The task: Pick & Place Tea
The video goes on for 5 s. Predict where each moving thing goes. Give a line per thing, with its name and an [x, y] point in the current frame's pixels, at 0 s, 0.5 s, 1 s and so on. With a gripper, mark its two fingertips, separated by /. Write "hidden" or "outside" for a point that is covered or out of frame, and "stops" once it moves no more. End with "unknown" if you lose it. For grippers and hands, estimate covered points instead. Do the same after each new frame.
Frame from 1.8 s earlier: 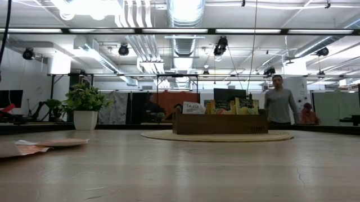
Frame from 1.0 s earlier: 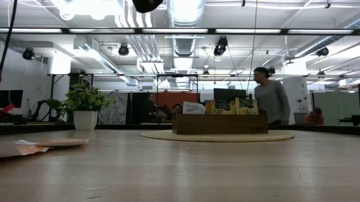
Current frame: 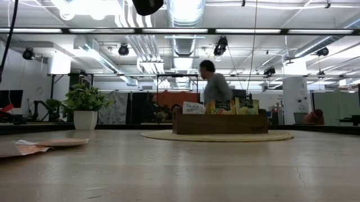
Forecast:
white and orange tea packet: hidden hidden hidden [183, 10] [192, 51] [194, 86] [193, 95] [193, 99] [192, 102] [192, 107] [194, 112]
robot's right gripper: outside outside outside outside [197, 38]/[197, 38] [196, 73]/[196, 73] [192, 86]/[192, 86] [194, 88]/[194, 88] [193, 89]/[193, 89] [193, 95]/[193, 96] [194, 96]/[194, 96]

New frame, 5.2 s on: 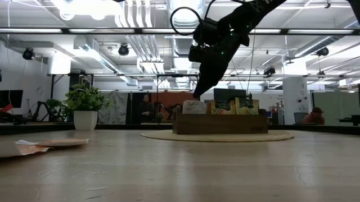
robot's right gripper: [194, 96]/[194, 97] [198, 92]/[197, 92] [200, 109]/[200, 109] [196, 108]/[196, 108] [194, 105]/[194, 105] [198, 120]/[198, 120] [194, 113]/[194, 113] [195, 111]/[195, 111] [192, 101]/[192, 101] [190, 78]/[190, 78] [202, 9]/[202, 9]

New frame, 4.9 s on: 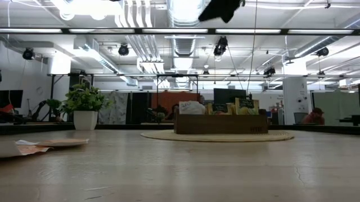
white and orange tea packet: [56, 143] [56, 143] [56, 143] [56, 143] [56, 143] [56, 143] [59, 143] [68, 142] [87, 124] [127, 66] [175, 31]
white and orange tea packet: [14, 149] [14, 149] [14, 149] [14, 149] [14, 149] [14, 149] [18, 145] [26, 142] [31, 147] [34, 149] [34, 149]
robot's left gripper: outside outside [75, 22]/outside [61, 88]/[15, 83] [62, 124]/[18, 134] [64, 128]/[17, 140] [62, 137]/[10, 150] [61, 141]/[38, 148] [63, 128]/[62, 128] [123, 36]/[123, 36] [168, 13]/[168, 13]
robot's right gripper: [198, 23]/[198, 23] outside outside outside outside stops

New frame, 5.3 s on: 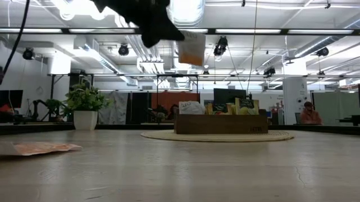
white and orange tea packet: [191, 48] [193, 74] [193, 98] [192, 105] [192, 112] [192, 116] stops
robot's left gripper: [183, 36]/[183, 36] [184, 64]/[184, 64] [186, 86]/[186, 86] [184, 97]/[184, 97] [181, 101]/[182, 100] [184, 93]/[187, 90] [169, 62]/[170, 57] [152, 22]/[151, 14] [148, 5]/outside outside outside
robot's right gripper: outside outside outside outside outside outside outside outside [213, 45]/[213, 45] [199, 87]/[199, 87] [197, 105]/[197, 105]

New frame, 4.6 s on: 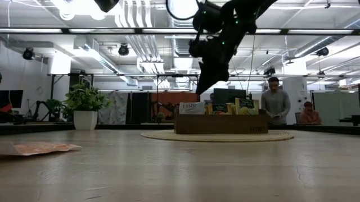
robot's right gripper: [197, 93]/[197, 93] [197, 107]/[197, 107] [200, 111]/[200, 111] [197, 109]/[197, 109] [198, 110]/[198, 110] [199, 108]/[199, 108] [192, 93]/[192, 93] [210, 26]/[210, 26] outside [223, 6]/[223, 6] [223, 7]/[223, 7]

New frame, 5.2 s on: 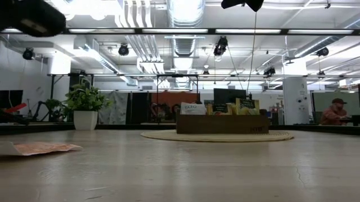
white and orange tea packet: [34, 149] [34, 149] [32, 147] [28, 146] [67, 97] [119, 55] [164, 55] [182, 71] [189, 85] [196, 98] [195, 107]
robot's left gripper: outside outside outside outside [2, 102]/[2, 102] [109, 22]/[109, 22] [156, 38]/[156, 38] [174, 57]/[174, 57] [188, 69]/[188, 69] [187, 84]/[187, 84] [183, 92]/[183, 92]
robot's right gripper: [223, 7]/[223, 7] [223, 7]/[223, 7] [224, 9]/[224, 9] [224, 9]/[224, 9] [224, 9]/[224, 9] [224, 8]/[224, 8] [235, 2]/[235, 2] outside [244, 4]/[244, 4] stops

